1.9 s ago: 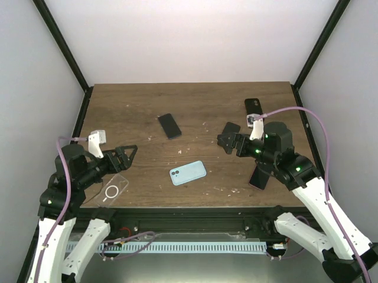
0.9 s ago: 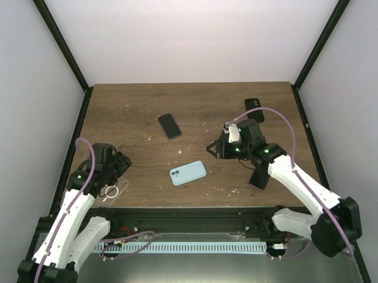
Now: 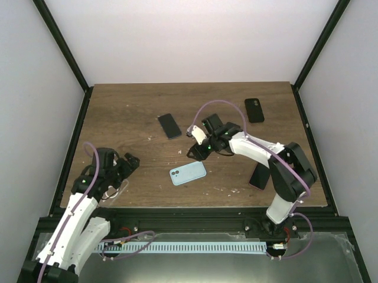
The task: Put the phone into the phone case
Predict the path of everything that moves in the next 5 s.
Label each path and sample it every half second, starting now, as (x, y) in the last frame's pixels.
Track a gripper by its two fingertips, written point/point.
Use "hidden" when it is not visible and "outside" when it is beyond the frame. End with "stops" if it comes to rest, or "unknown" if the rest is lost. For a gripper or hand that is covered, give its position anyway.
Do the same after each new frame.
light blue phone case: (188, 173) (188, 173) (188, 173) (184, 172) (180, 169) stops
black phone: (229, 136) (229, 136) (229, 136) (229, 136) (229, 136) (229, 136) (229, 136) (229, 136) (230, 138) (231, 146) (224, 160)
robot's left gripper: (124, 174)/(138, 160) (122, 170)/(137, 158) stops
robot's right gripper: (188, 156)/(194, 149) (183, 169)/(187, 159) (183, 170)/(186, 161) (182, 168)/(183, 164) (183, 162)/(183, 162) (182, 159)/(195, 158) (207, 133)/(227, 131) (206, 125)/(223, 121) (212, 125)/(229, 122) (218, 139)/(235, 137) (214, 155)/(230, 154)

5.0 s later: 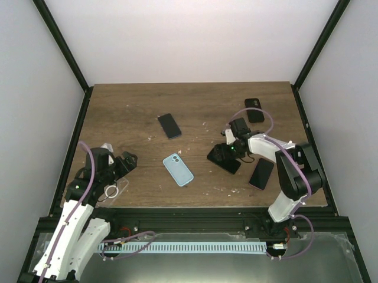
black phone: (224, 161) (215, 170) (215, 170) (206, 169) (194, 168) (182, 167) (176, 168) (176, 168) stops
robot's right gripper: (213, 156)/(229, 155) (204, 171)/(221, 164) (206, 177)/(219, 164) (207, 175)/(218, 164) (202, 170)/(215, 161) (178, 166)/(191, 158) (167, 170)/(181, 164) (167, 168)/(181, 162) (168, 171)/(182, 164) (168, 173)/(184, 165) (172, 171)/(187, 164)

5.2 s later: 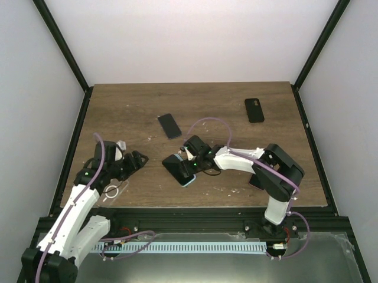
light blue phone case: (180, 170) (176, 171) (172, 172) (172, 172) (172, 171) (173, 173) (172, 172) (171, 172) (169, 172) stops
black phone: (178, 170) (174, 171) (170, 171) (171, 171) (172, 170) (173, 172) (172, 172) (170, 172) (168, 172) stops
robot's left gripper: (136, 167)/(147, 158) (146, 170)/(154, 163) (152, 169)/(158, 164) (157, 163)/(162, 160) (165, 159)/(166, 158) (163, 162)/(167, 160) (160, 168)/(166, 166) (162, 172)/(165, 171) (161, 174)/(163, 173) stops
robot's right gripper: (180, 171)/(191, 167) (180, 176)/(187, 174) (180, 174)/(185, 174) (179, 169)/(184, 169) (177, 167)/(180, 167) (177, 167)/(181, 167) (179, 171)/(184, 172) (174, 170)/(180, 172) (173, 167)/(177, 170) stops

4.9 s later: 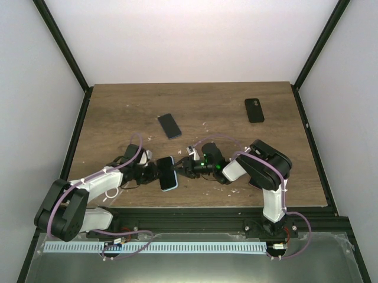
light blue phone case: (168, 173) (167, 174) (167, 174) (168, 173) (169, 168) (168, 160) (169, 154) (169, 151) (170, 154) (170, 163) (171, 166)
black phone: (167, 173) (166, 173) (166, 173) (167, 173) (169, 168) (168, 160) (169, 154) (169, 151) (170, 154) (170, 163) (171, 166)
robot's left gripper: (160, 176)/(163, 174) (159, 176)/(162, 175) (159, 176)/(162, 175) (159, 176)/(164, 173) (149, 157)/(159, 152) (152, 156)/(157, 154) (159, 161)/(160, 159) (163, 163)/(163, 163) (162, 164)/(163, 163) (159, 158)/(161, 157) (158, 154)/(158, 154)
robot's right gripper: (171, 168)/(175, 171) (171, 168)/(174, 172) (169, 171)/(172, 176) (171, 175)/(172, 176) (174, 171)/(175, 172) (175, 162)/(174, 162) (176, 156)/(175, 157) (176, 154)/(175, 155) (175, 157)/(175, 157) (177, 165)/(177, 165) (178, 170)/(178, 169)

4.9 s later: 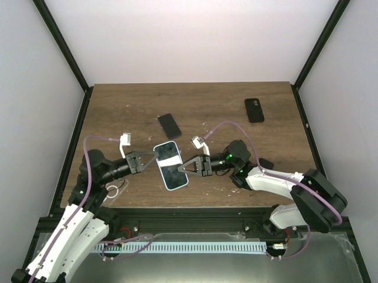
light blue phone case: (171, 165) (171, 169) (172, 172) (172, 173) (172, 170) (172, 170) (188, 160) (202, 151) (205, 150) stops
black phone: (171, 165) (171, 169) (172, 172) (172, 173) (172, 170) (172, 170) (188, 160) (202, 151) (204, 150) stops
robot's left gripper: (158, 154)/(158, 154) (159, 156)/(159, 156) (161, 159)/(161, 159) (161, 159)/(161, 160) (160, 157)/(161, 157) (160, 157)/(161, 157) (153, 159)/(162, 158) (146, 162)/(159, 161) (145, 163)/(158, 161) (145, 163)/(158, 161) (129, 168)/(145, 157)
robot's right gripper: (178, 169)/(178, 169) (178, 165)/(177, 164) (173, 151)/(173, 150) (174, 151)/(175, 151) (176, 161)/(177, 159) (178, 162)/(178, 161) (191, 152)/(192, 152) (206, 146)/(208, 147) (209, 144)/(211, 145) (209, 141)/(218, 145) (212, 135)/(227, 139)

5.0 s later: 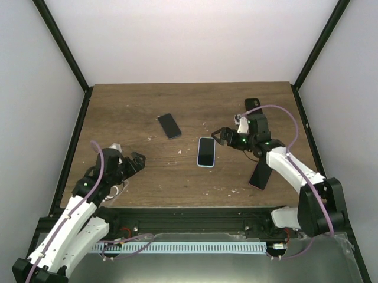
clear case with white ring: (112, 190) (112, 190) (113, 190) (116, 190) (122, 188) (125, 188) (137, 182) (156, 174) (165, 170) stops
robot's left gripper: (128, 168)/(144, 157) (119, 174)/(131, 162) (122, 185)/(133, 172) (132, 182)/(140, 174) (138, 179)/(142, 176) (139, 180)/(141, 178) (147, 171)/(147, 171) (171, 155)/(171, 155) (172, 156)/(179, 139) (153, 160)/(170, 149) (147, 169)/(165, 162)
robot's right gripper: (213, 135)/(227, 139) (215, 139)/(231, 140) (214, 140)/(229, 142) (214, 140)/(229, 141) (215, 139)/(230, 140) (217, 139)/(232, 139) (217, 139)/(232, 140) (220, 143)/(234, 146) (229, 146)/(247, 154) (244, 153)/(264, 164) (255, 155)/(274, 168)

